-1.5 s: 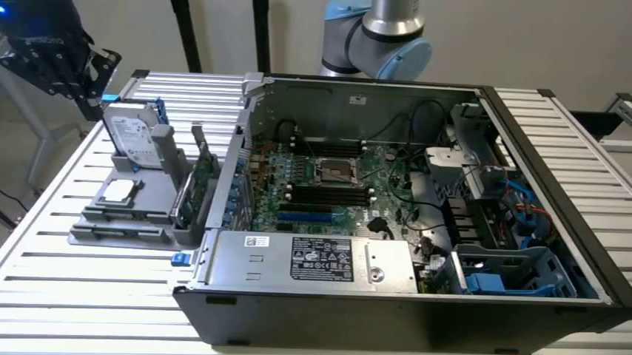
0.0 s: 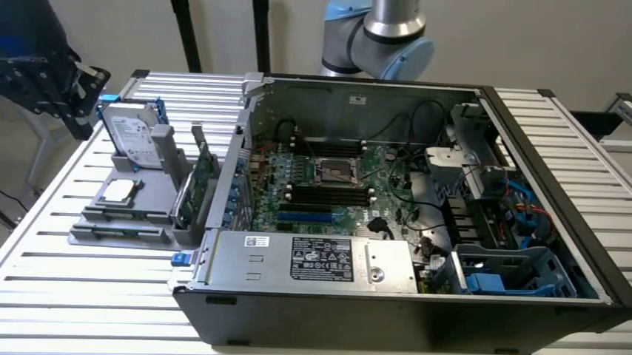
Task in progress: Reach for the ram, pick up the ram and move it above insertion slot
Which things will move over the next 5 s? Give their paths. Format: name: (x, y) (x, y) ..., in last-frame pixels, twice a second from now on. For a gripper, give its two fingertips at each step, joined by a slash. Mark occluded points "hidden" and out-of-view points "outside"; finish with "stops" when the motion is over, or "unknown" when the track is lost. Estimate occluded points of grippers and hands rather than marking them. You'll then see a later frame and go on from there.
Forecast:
gripper: (86, 137)/(86, 136) (82, 146)/(82, 146) (80, 149)/(80, 149) stops

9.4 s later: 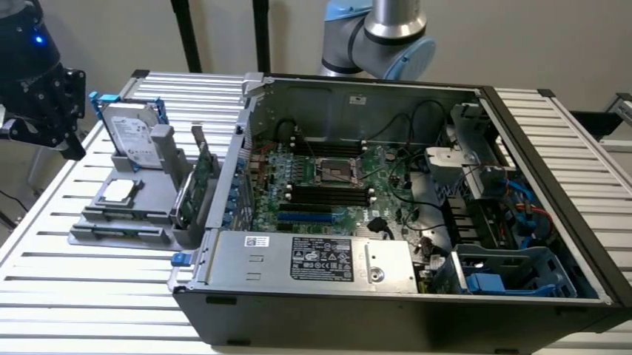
gripper: (77, 158)/(76, 158) (77, 158)/(77, 158) (79, 156)/(76, 160) (84, 152)/(72, 167) (88, 157)/(77, 172) (91, 162)/(81, 177) (95, 167)/(84, 181) (98, 172)/(88, 186) (100, 177)/(91, 192) (103, 182)/(93, 197) (105, 187)/(95, 202)

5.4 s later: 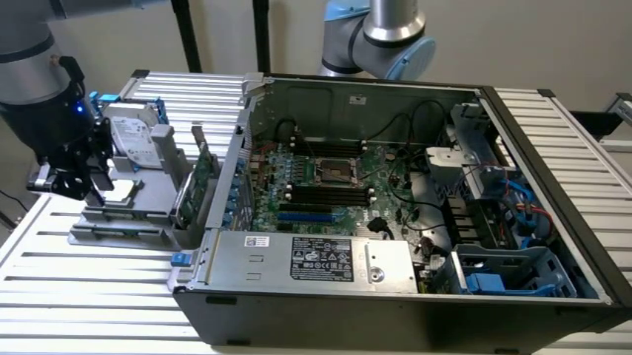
gripper: (107, 191)/(97, 205) (109, 195)/(100, 210) (111, 199)/(103, 214) (113, 203)/(105, 217) (115, 207)/(108, 221) (118, 210)/(110, 225) (120, 214)/(113, 229) (120, 216)/(113, 231) (121, 219)/(114, 234) (123, 223)/(116, 238) (124, 225)/(118, 240)

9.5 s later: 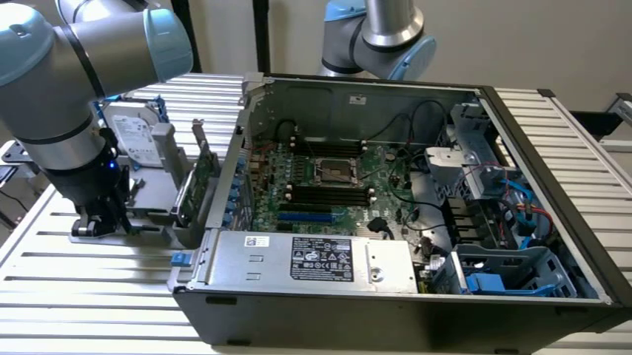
green RAM stick: (120, 231) (120, 231) (119, 230) (118, 229) (117, 227) (116, 224) (113, 218) (109, 211) (107, 203) (107, 193) (107, 182)
gripper: (124, 231)/(123, 233) (124, 231)/(123, 233) (124, 231)/(124, 233) (125, 231)/(124, 233) (124, 229)/(123, 231) (122, 227)/(121, 229) (119, 222)/(118, 224) (114, 213)/(113, 216) (111, 204)/(110, 206) (110, 194)/(109, 196) (111, 183)/(110, 185)

